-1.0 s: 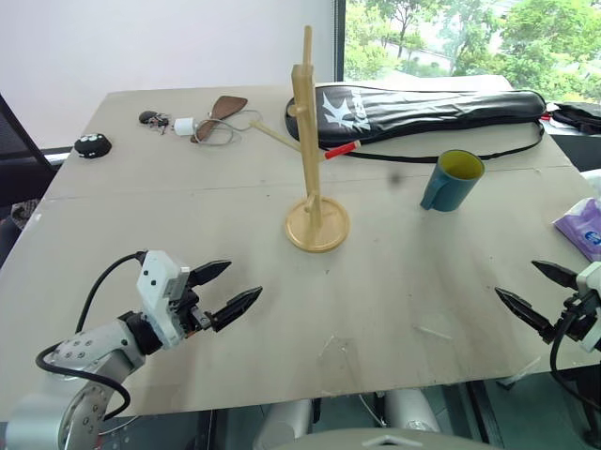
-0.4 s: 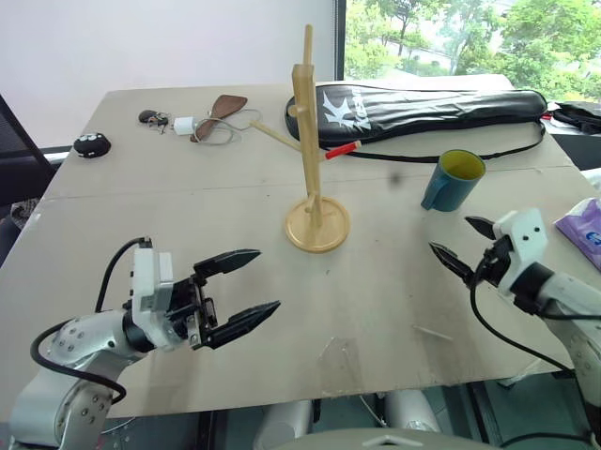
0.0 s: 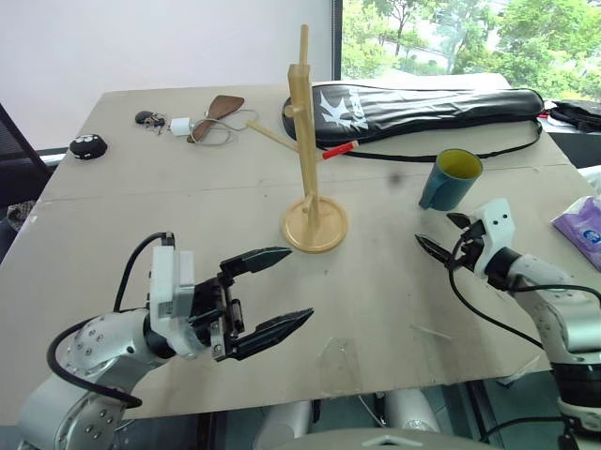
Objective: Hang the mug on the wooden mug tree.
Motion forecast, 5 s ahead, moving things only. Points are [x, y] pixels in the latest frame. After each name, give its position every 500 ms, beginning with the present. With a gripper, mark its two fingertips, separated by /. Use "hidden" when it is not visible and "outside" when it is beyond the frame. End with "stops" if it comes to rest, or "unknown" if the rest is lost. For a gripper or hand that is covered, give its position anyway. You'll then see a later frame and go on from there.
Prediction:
teal mug with yellow interior: [452, 180] [449, 179] [448, 179] [444, 178] [443, 177] [448, 173] [453, 169] [446, 159] [411, 136] [383, 126] [360, 124]
left gripper: [292, 250]/[314, 309] [286, 238]/[317, 295] [256, 239]/[280, 290] [259, 249]/[280, 297] [269, 251]/[294, 305] [268, 247]/[292, 299] [267, 242]/[290, 293] [265, 237]/[290, 288] [258, 234]/[288, 285] [257, 232]/[292, 281] [252, 227]/[291, 275]
right gripper: [446, 215]/[415, 234] [432, 199]/[402, 217] [426, 195]/[394, 212] [422, 194]/[392, 210] [422, 192]/[397, 204] [424, 189]/[403, 200] [426, 186]/[409, 196] [419, 180]/[404, 192] [393, 168]/[377, 183] [370, 161]/[355, 179] [352, 156]/[338, 174]

